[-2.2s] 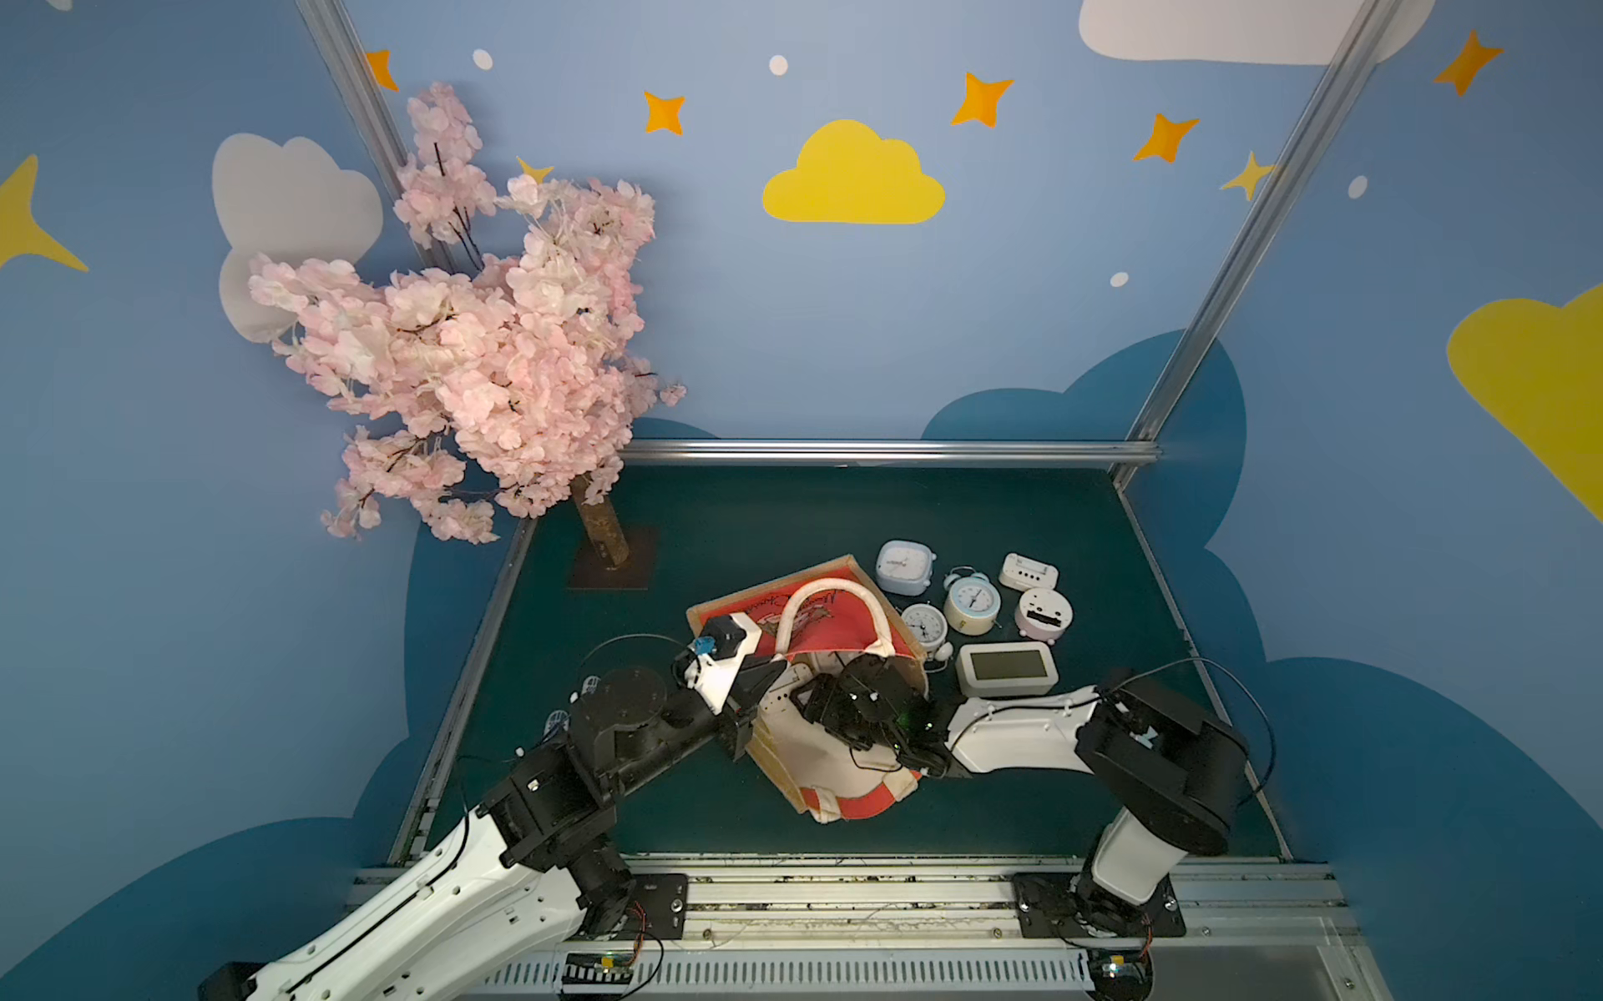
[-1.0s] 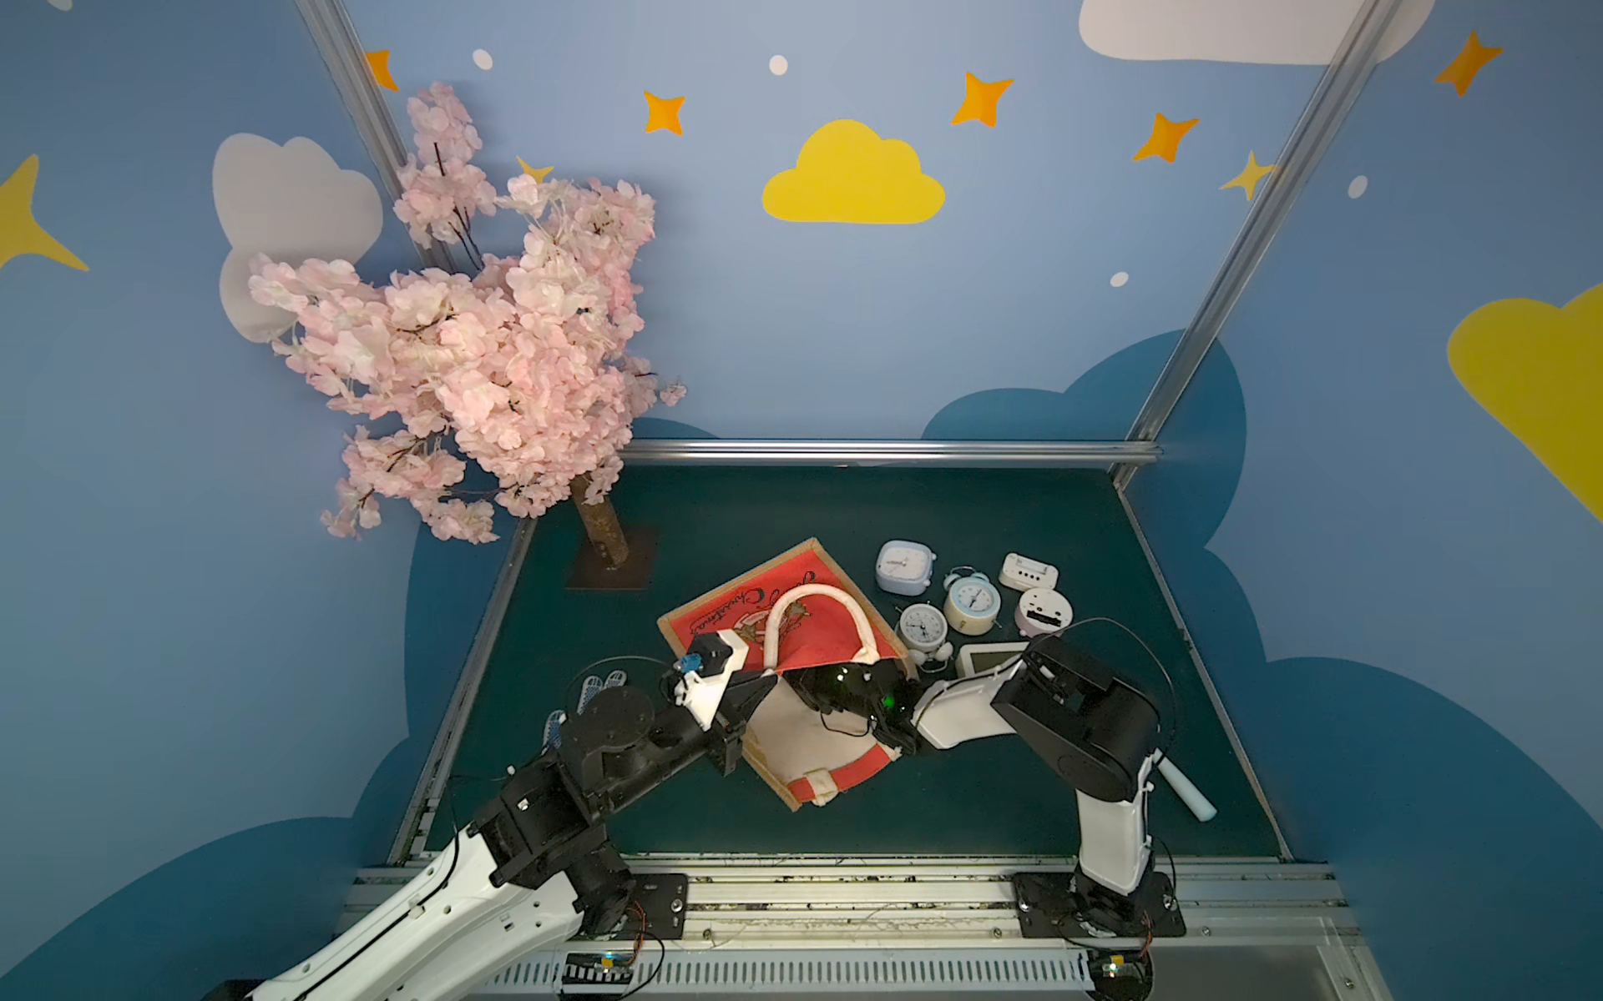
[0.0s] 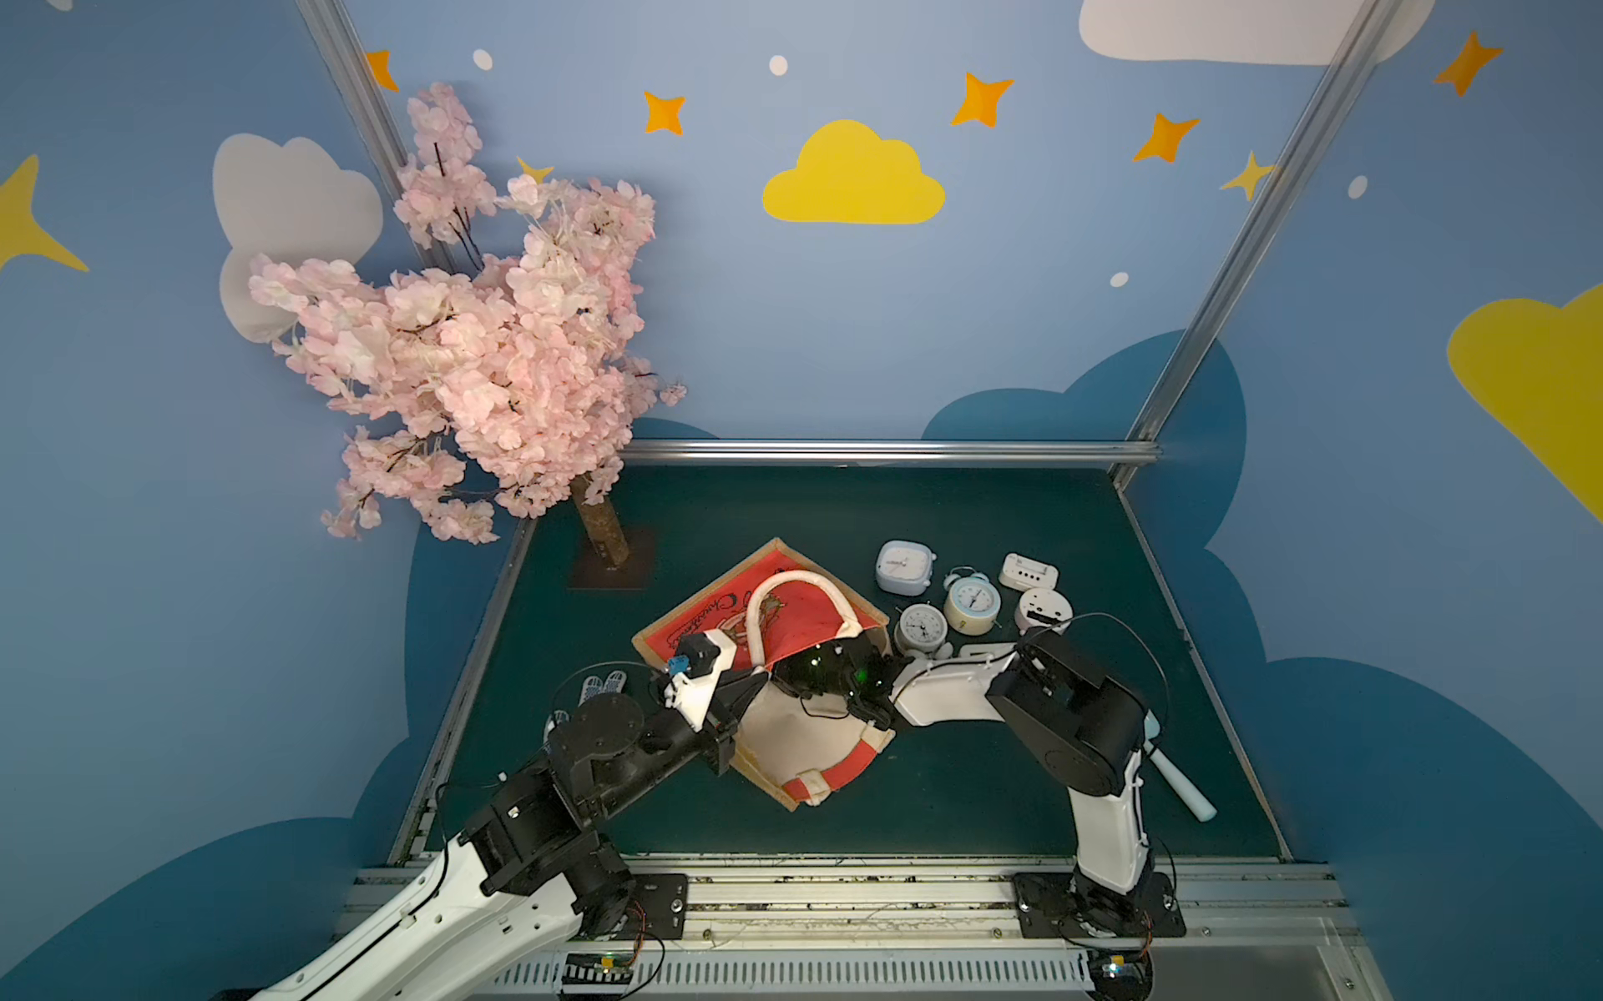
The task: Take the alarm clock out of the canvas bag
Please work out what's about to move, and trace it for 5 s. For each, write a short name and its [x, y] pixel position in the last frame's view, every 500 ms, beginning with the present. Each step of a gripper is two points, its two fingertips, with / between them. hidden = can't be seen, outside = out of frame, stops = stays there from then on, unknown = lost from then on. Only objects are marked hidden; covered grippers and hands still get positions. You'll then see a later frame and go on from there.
robot's right gripper: [739, 647]/[756, 659] [760, 673]/[786, 687] [748, 688]/[772, 701] [740, 701]/[760, 709] [763, 698]/[769, 700] [771, 694]/[796, 699] [733, 677]/[770, 689] [726, 684]/[767, 702] [719, 701]/[749, 716] [747, 702]/[756, 707] [774, 698]/[790, 705]

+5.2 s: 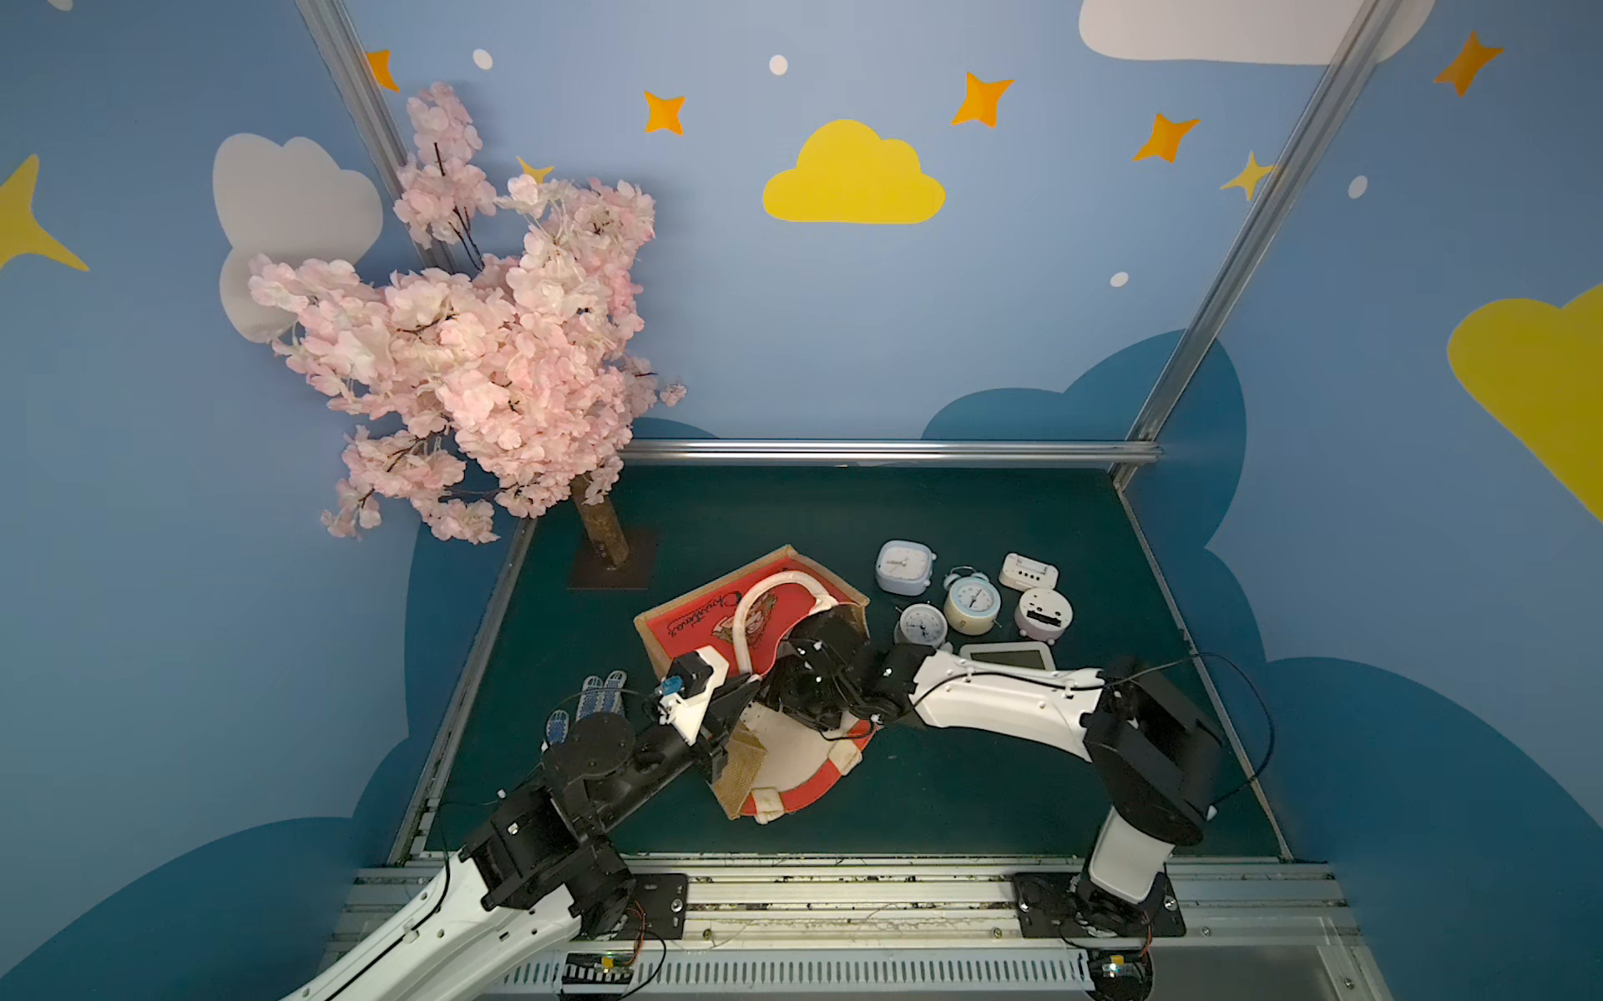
small white rectangular clock: hidden hidden hidden hidden hidden [796, 684] [829, 663] [863, 642] [866, 624] stops
robot's right gripper: [755, 691]/[781, 704] [720, 677]/[756, 695] [738, 696]/[777, 711] [745, 707]/[773, 711] [767, 709]/[784, 710] [795, 694]/[812, 694] [886, 665]/[903, 665] [906, 643]/[923, 645] [851, 622]/[867, 621] [855, 612]/[883, 612] [875, 614]/[914, 618]

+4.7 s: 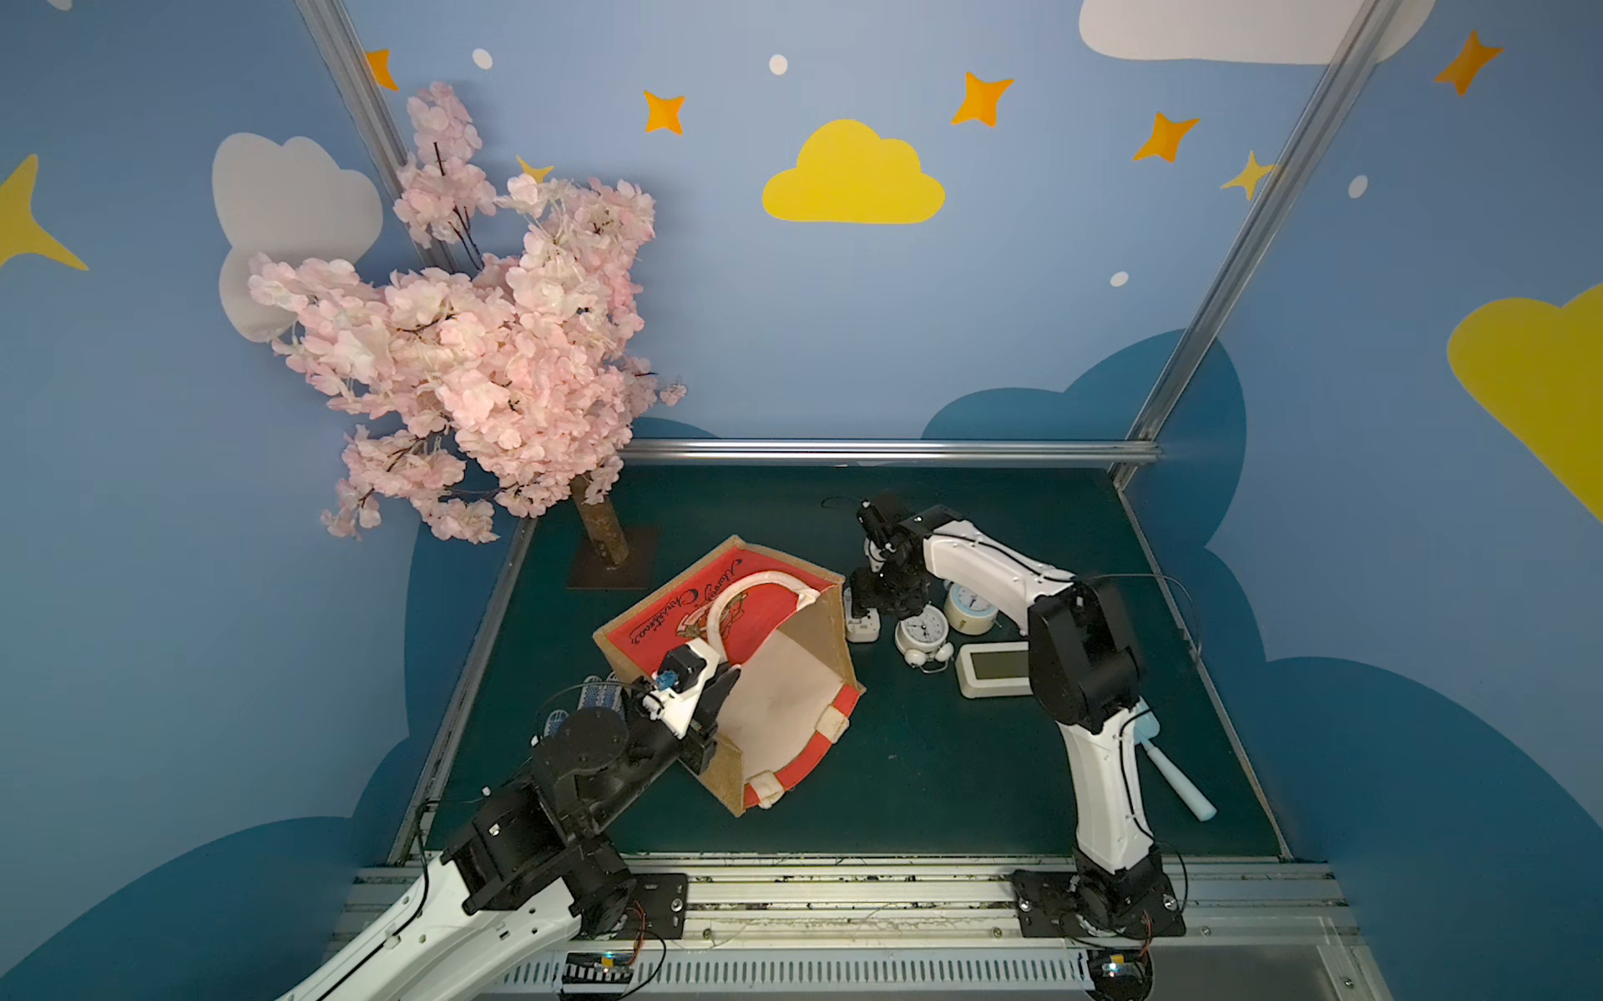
robot's left gripper: [730, 665]/[737, 671] [731, 664]/[738, 670] [752, 663]/[759, 669] [788, 681]/[792, 687] [763, 666]/[781, 688] [783, 673]/[810, 699] [784, 673]/[814, 695] [766, 671]/[767, 671] [799, 692]/[799, 693] stops
robot's right gripper: [854, 614]/[887, 613] [869, 650]/[907, 654] [789, 696]/[822, 703] [761, 633]/[791, 653] [739, 627]/[769, 646] [734, 628]/[764, 649] [742, 624]/[771, 646] [751, 634]/[778, 656] [772, 638]/[798, 662] [792, 648]/[817, 670] [781, 629]/[804, 651]

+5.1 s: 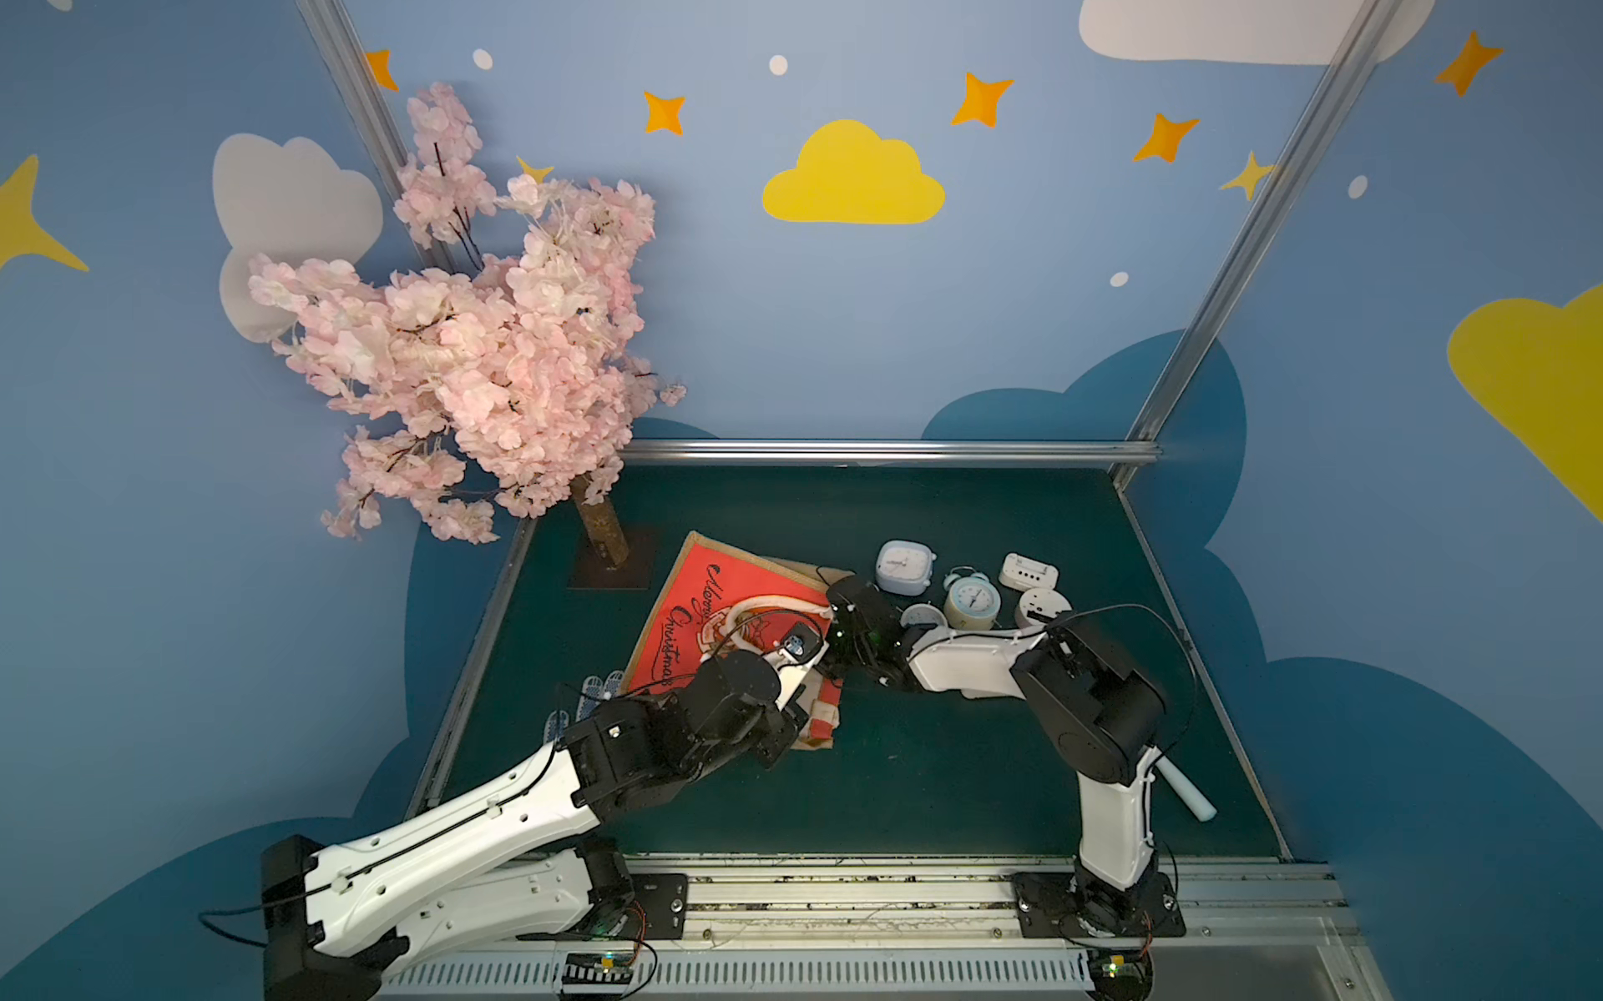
red canvas bag: [734, 643] [716, 648] [719, 658] [719, 655] [719, 653] [716, 656] [717, 657] [722, 655] [713, 639] [695, 615] [696, 613]
white square alarm clock: hidden hidden hidden hidden hidden hidden [781, 651] [799, 662] [839, 674] [886, 680] [883, 689]
robot's left gripper: [802, 688]/[802, 688] [787, 684]/[787, 684] [774, 689]/[774, 689] [775, 687]/[775, 688] [780, 685]/[780, 685] [782, 680]/[782, 680] [785, 678]/[785, 678] [766, 679]/[766, 679] [745, 662]/[745, 662] [697, 644]/[697, 644] [706, 645]/[706, 645]
robot's right gripper: [776, 626]/[800, 646] [790, 637]/[795, 641] [820, 643]/[820, 643] [807, 644]/[830, 661] [782, 634]/[805, 655] [774, 630]/[794, 651] [770, 637]/[783, 652] [809, 651]/[823, 664] [855, 652]/[869, 665] [905, 667]/[919, 680] [900, 680]/[914, 692]

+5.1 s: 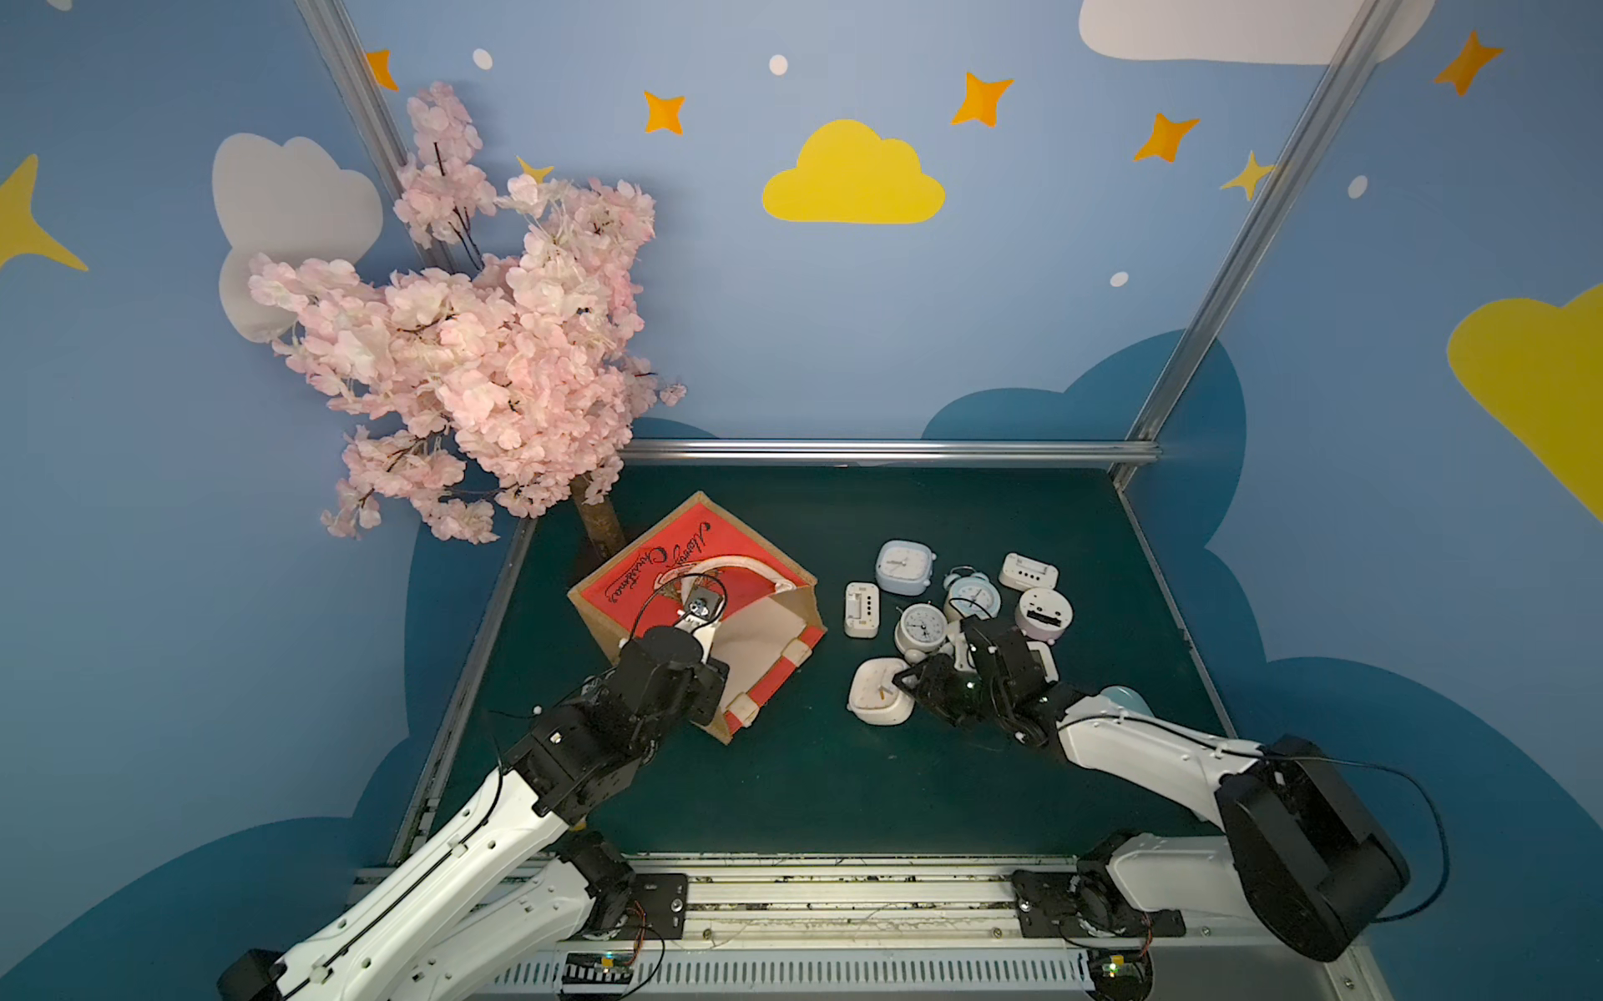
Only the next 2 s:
robot's left gripper: [706, 645]/[707, 645] [711, 644]/[711, 644] [722, 640]/[722, 640] [690, 616]/[757, 643] [595, 613]/[669, 613]
robot's right gripper: [898, 679]/[912, 690] [915, 690]/[953, 713] [969, 609]/[1010, 625] [1031, 617]/[1084, 623] [1020, 618]/[1069, 620]

